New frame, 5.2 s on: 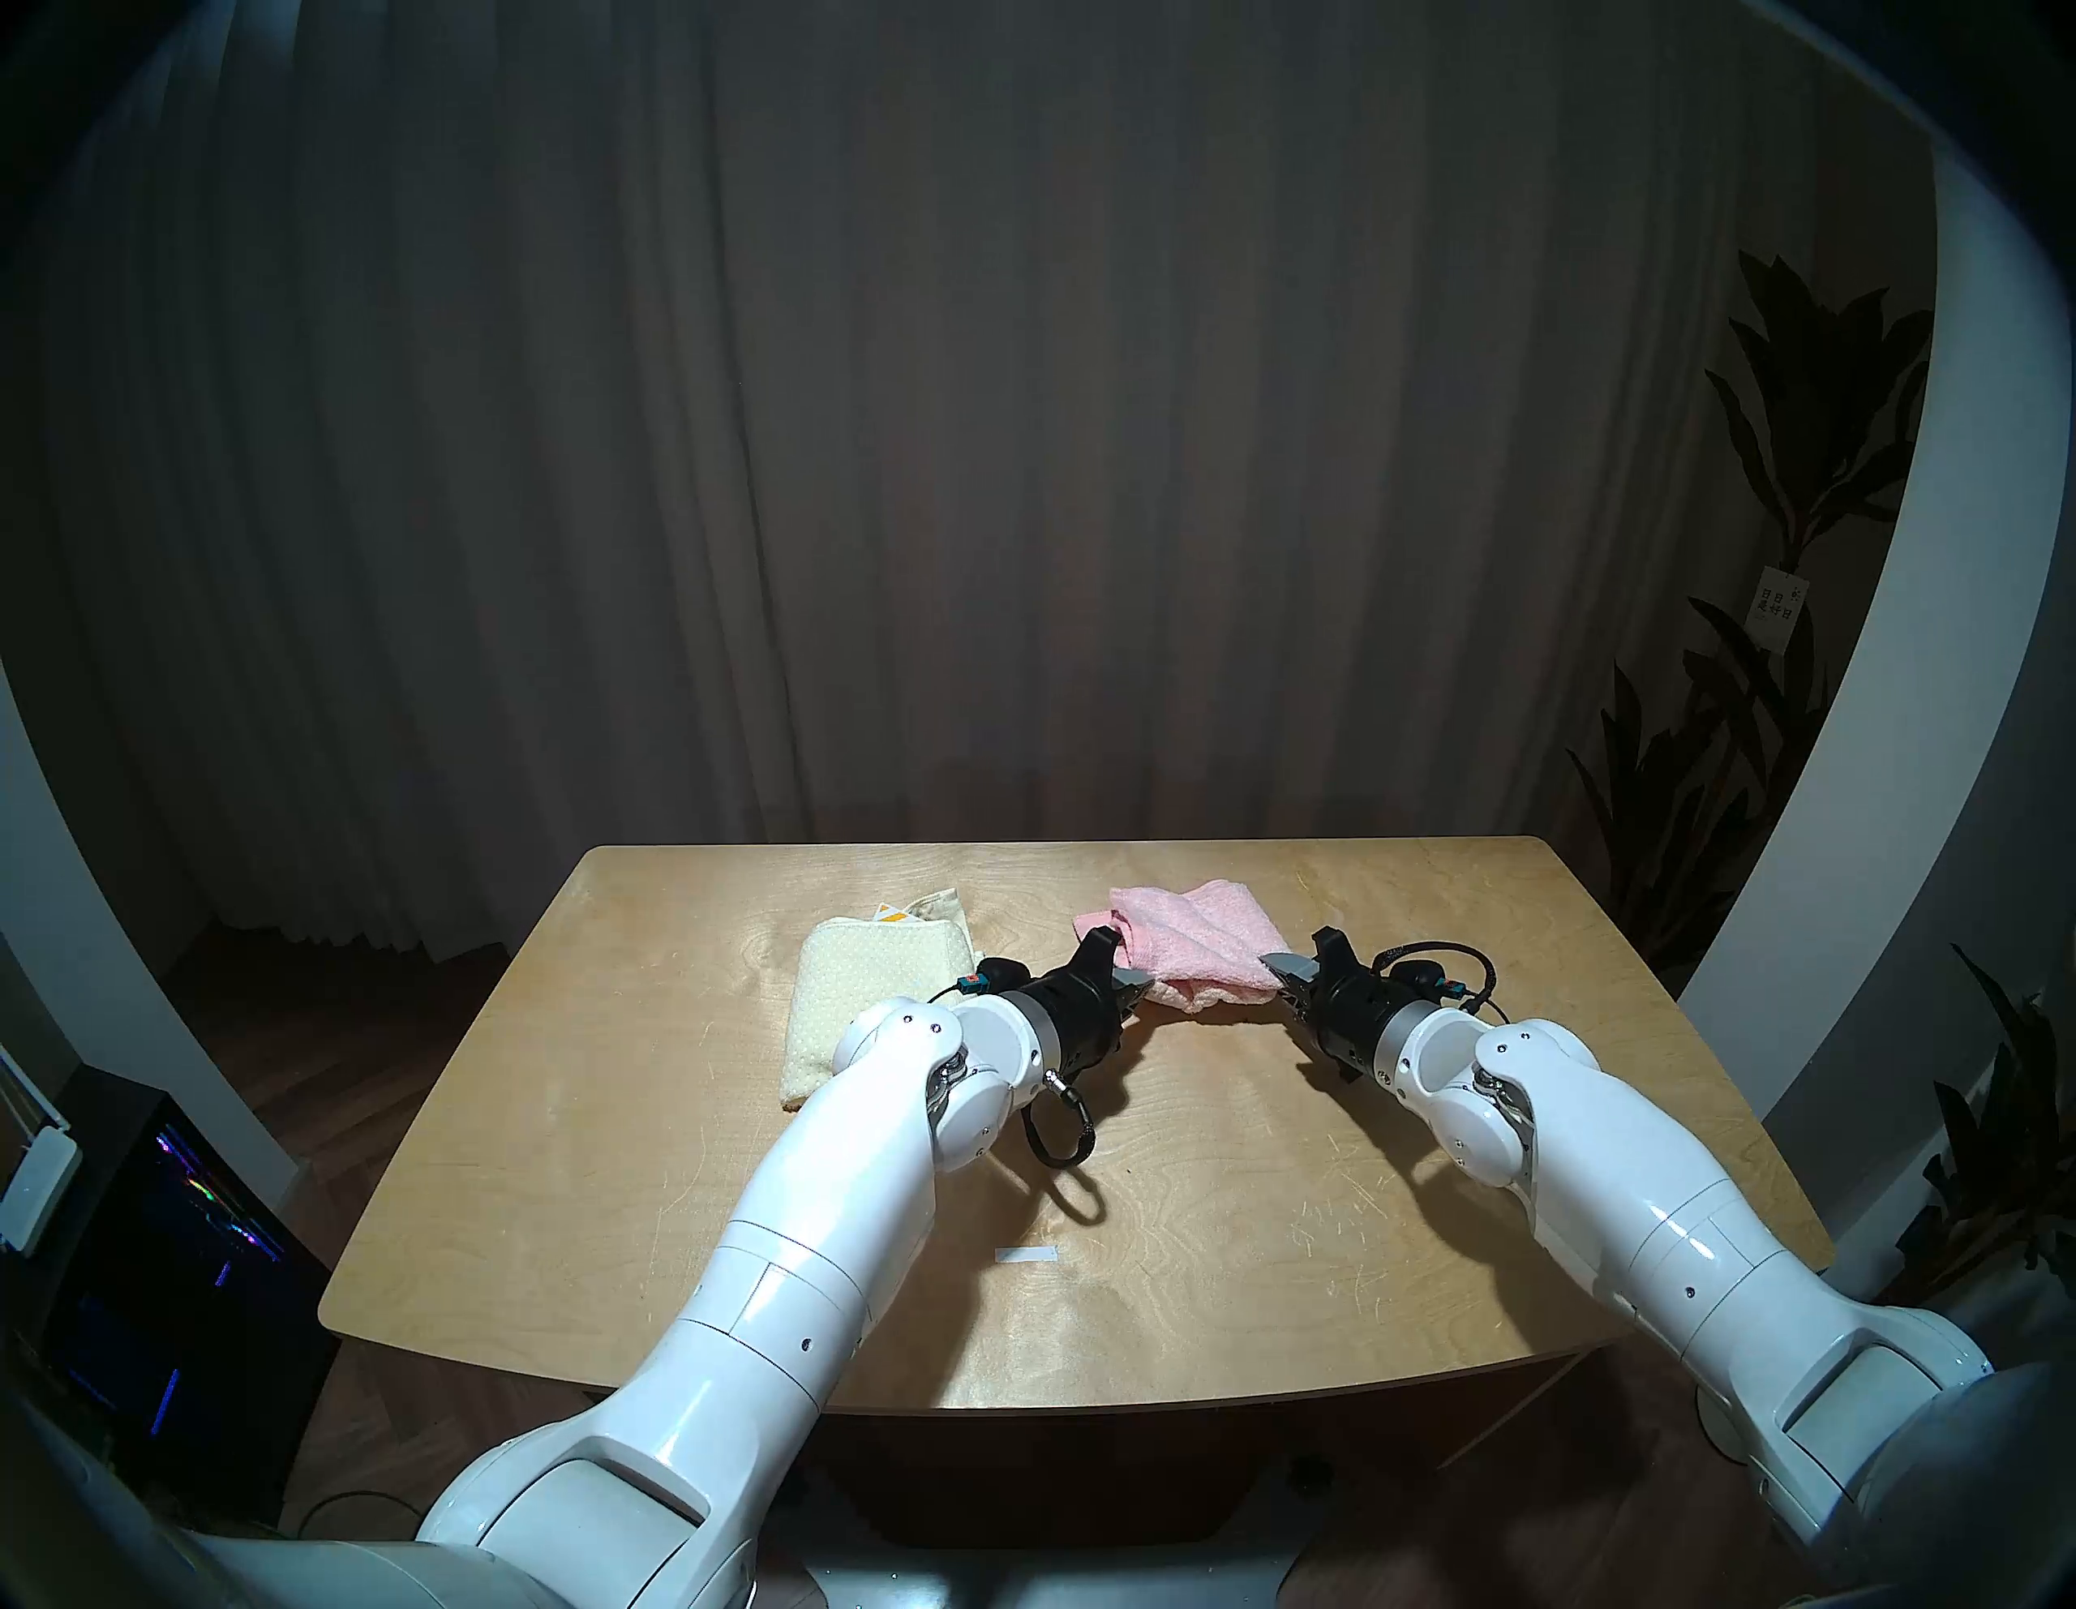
pink towel: (1187, 944) (1197, 941) (1196, 924) (1187, 902) (1168, 885) (1135, 869) (1084, 865) (1029, 860) (976, 858) (932, 867) (913, 906)
robot's left gripper: (1154, 986)/(1154, 984) (1172, 957)/(1173, 955) (1170, 945)/(1171, 942) (1145, 915)/(1146, 912) (1121, 907)/(1122, 905) (1091, 886)/(1091, 883) (1033, 878)/(1034, 876) (982, 856)/(982, 854) (923, 863)/(923, 861) (873, 858)/(873, 856) (850, 900)/(851, 898)
robot's right gripper: (1260, 965)/(1259, 961) (1259, 963)/(1259, 960) (1261, 920)/(1261, 918) (1250, 894)/(1250, 891) (1228, 869)/(1228, 866) (1199, 850)/(1199, 848) (1140, 859)/(1140, 856) (1085, 844)/(1084, 840) (1025, 844)/(1024, 841) (984, 852)/(983, 849) (965, 885)/(964, 882)

